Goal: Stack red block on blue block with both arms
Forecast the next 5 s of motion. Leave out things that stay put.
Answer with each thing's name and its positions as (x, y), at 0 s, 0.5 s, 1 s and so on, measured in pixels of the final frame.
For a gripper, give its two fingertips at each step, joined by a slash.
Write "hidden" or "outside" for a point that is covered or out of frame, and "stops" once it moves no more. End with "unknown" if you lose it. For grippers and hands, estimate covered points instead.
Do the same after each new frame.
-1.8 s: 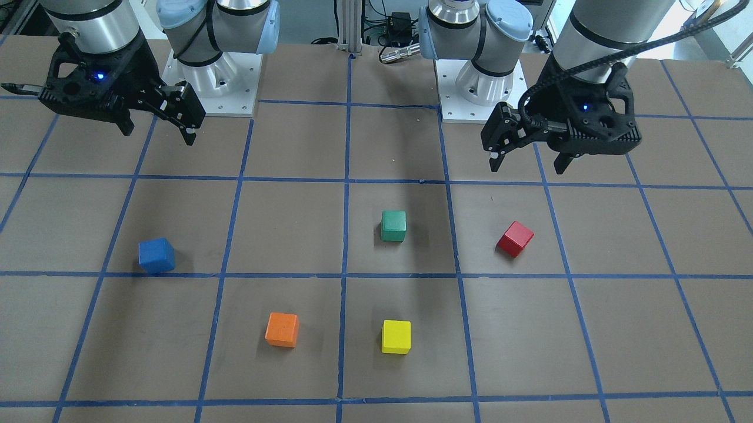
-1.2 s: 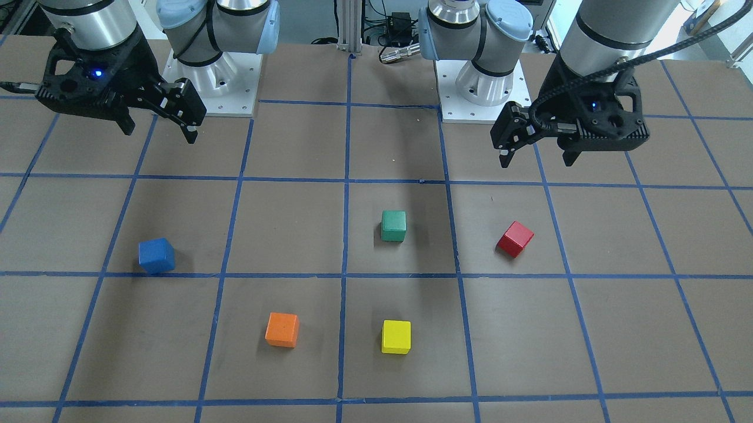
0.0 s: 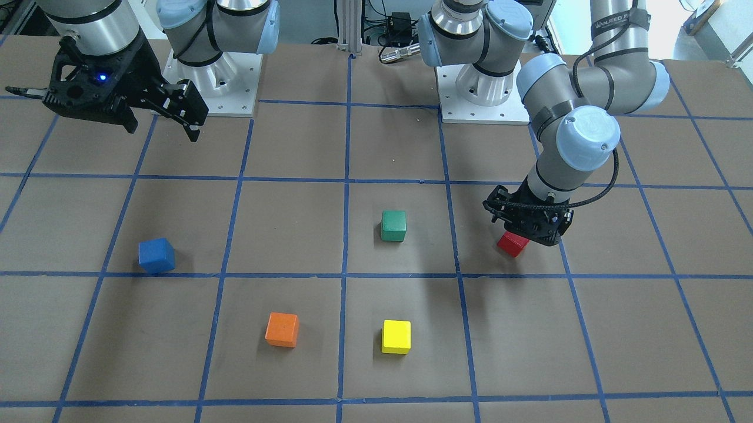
red block: (514, 239) (514, 239) (513, 243) (511, 250) (445, 265) (382, 268) (348, 270) (344, 272) stops
robot's left gripper: (536, 235)/(495, 220) (533, 244)/(496, 227) (522, 245)/(499, 235) (521, 256)/(497, 249) (466, 267)/(439, 264) (389, 264)/(363, 262) (361, 268)/(336, 267) (363, 277)/(322, 274) (447, 257)/(397, 251) (532, 198)/(477, 189) (547, 170)/(489, 163)
robot's right gripper: (195, 138)/(138, 130) (194, 139)/(137, 131) (194, 139)/(137, 131) (193, 139)/(136, 130) (193, 139)/(136, 130) (193, 139)/(137, 130) (194, 140)/(139, 131) (194, 141)/(138, 132) (193, 142)/(137, 133) (190, 154)/(134, 145) (191, 180)/(136, 171)

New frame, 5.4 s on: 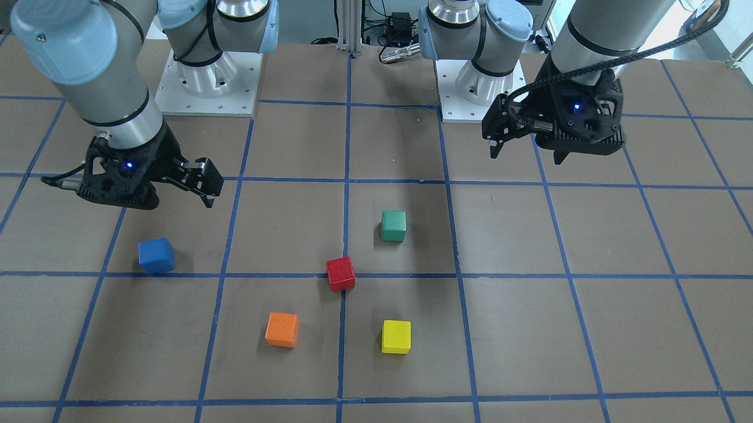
red block: (341, 274) (341, 274) (341, 274) (341, 274) (341, 274) (341, 274) (341, 274) (334, 273) (276, 263) (218, 253) (183, 253)
robot's left gripper: (551, 161)/(494, 155) (543, 164)/(487, 161) (548, 171)/(490, 168) (539, 168)/(481, 164) (541, 165)/(484, 160) (549, 164)/(490, 161) stops
robot's right gripper: (210, 202)/(156, 195) (265, 231)/(212, 232) (305, 243)/(256, 248) (334, 253)/(288, 261) (353, 258)/(310, 267) (356, 259)/(314, 269) (357, 263)/(317, 272) (349, 265)/(325, 271) (334, 249)/(307, 254) (239, 245)/(208, 246) (157, 243)/(126, 244)

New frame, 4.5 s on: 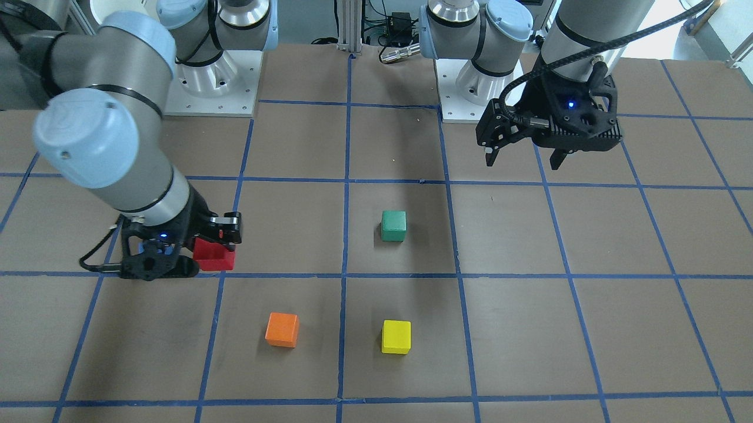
red block: (213, 253) (180, 253) (148, 253) (125, 254) (129, 253) (133, 252) (137, 251) (139, 249) stops
robot's right gripper: (231, 245)/(199, 246) (153, 243)/(121, 244) (143, 239)/(112, 243) (140, 250)/(111, 255) (149, 251)/(120, 256) (154, 246)/(127, 251) (150, 244)/(122, 249) (153, 240)/(125, 245) stops

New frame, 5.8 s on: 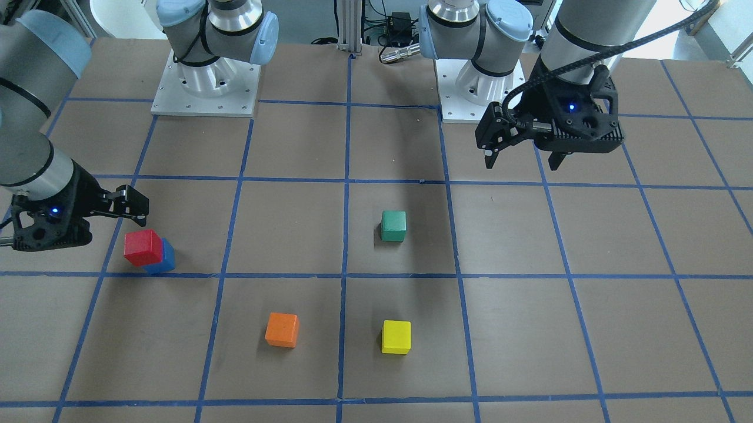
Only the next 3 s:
robot's right gripper: (143, 222)/(91, 229) (128, 194)/(69, 196) (170, 190)/(112, 188) (185, 174)/(127, 167) (201, 169)/(142, 163) stops

